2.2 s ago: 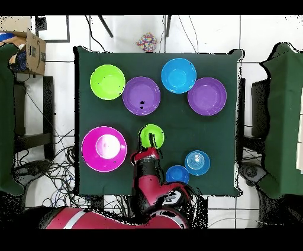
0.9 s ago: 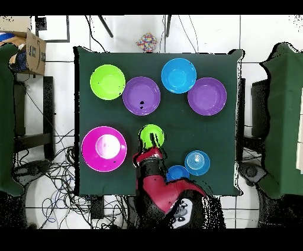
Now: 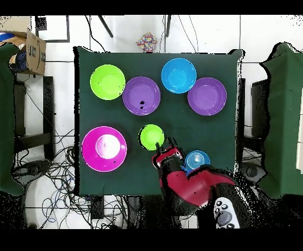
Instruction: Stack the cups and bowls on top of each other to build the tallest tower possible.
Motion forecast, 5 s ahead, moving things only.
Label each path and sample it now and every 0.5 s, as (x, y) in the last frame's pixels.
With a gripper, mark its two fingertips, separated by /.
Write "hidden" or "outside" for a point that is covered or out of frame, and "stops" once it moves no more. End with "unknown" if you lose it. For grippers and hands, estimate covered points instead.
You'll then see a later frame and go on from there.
gripper: (158, 143)/(167, 139) (164, 138)/(173, 133) (177, 134)/(186, 131) (185, 138)/(194, 136) (179, 143)/(188, 141) (179, 147)/(187, 144) (183, 154)/(191, 150) (187, 153)/(195, 148) (191, 142)/(199, 137) (195, 135)/(202, 130) (199, 138)/(205, 132)

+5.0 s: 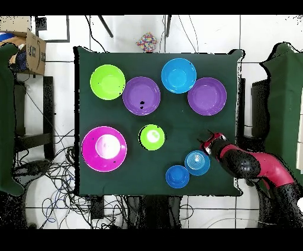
gripper: (198, 137)/(205, 131) (203, 143)/(210, 138) (207, 149)/(214, 143) (204, 157)/(210, 151) (199, 163)/(205, 157) (195, 166)/(201, 159) (194, 166)/(200, 160) (200, 164)/(206, 158) (200, 161)/(206, 154) (196, 159)/(202, 152) (192, 154)/(198, 148)

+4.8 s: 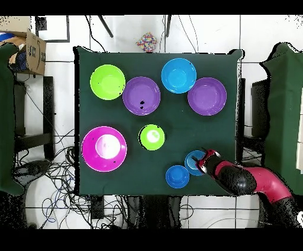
translucent blue cup: (197, 163) (196, 161) (195, 159) (194, 157) (193, 156) (192, 152) (192, 153) (194, 153) (194, 148) (194, 144) (197, 142)
gripper: (193, 156)/(199, 150) (190, 152)/(196, 146) (189, 149)/(196, 143) (190, 148)/(196, 142) (193, 145)/(195, 144) (196, 144)/(197, 144) (197, 143)/(197, 143) (201, 144)/(201, 144) (202, 141)/(202, 141) (203, 137)/(203, 137) (207, 135)/(207, 135)

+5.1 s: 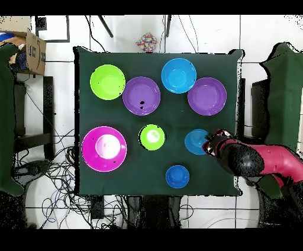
translucent blue cup: (197, 142) (199, 145) (195, 148) (189, 150) (181, 152) (174, 150) (171, 147) (166, 143) (159, 138) (152, 133) (147, 129)
gripper: (208, 135)/(208, 135) (211, 138)/(211, 138) (207, 141)/(207, 141) (201, 142)/(201, 142) (193, 142)/(193, 142) (185, 139)/(185, 139) (182, 136)/(182, 136) (178, 133)/(178, 133) (171, 127)/(171, 127) (162, 122)/(162, 122) (159, 118)/(159, 118)

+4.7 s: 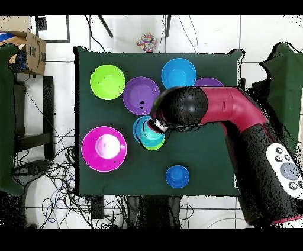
translucent blue cup: (148, 131) (145, 127) (144, 126) (143, 123) (145, 121) (145, 121) (148, 121) (151, 123) (153, 127) (151, 133) (150, 137)
gripper: (160, 119)/(160, 119) (157, 116)/(157, 116) (154, 115)/(154, 115) (155, 112)/(155, 112) (156, 110)/(156, 110) (157, 111)/(157, 111) (161, 111)/(161, 111) (164, 112)/(164, 112) (165, 118)/(165, 118) (163, 123)/(163, 123) (160, 128)/(160, 128)

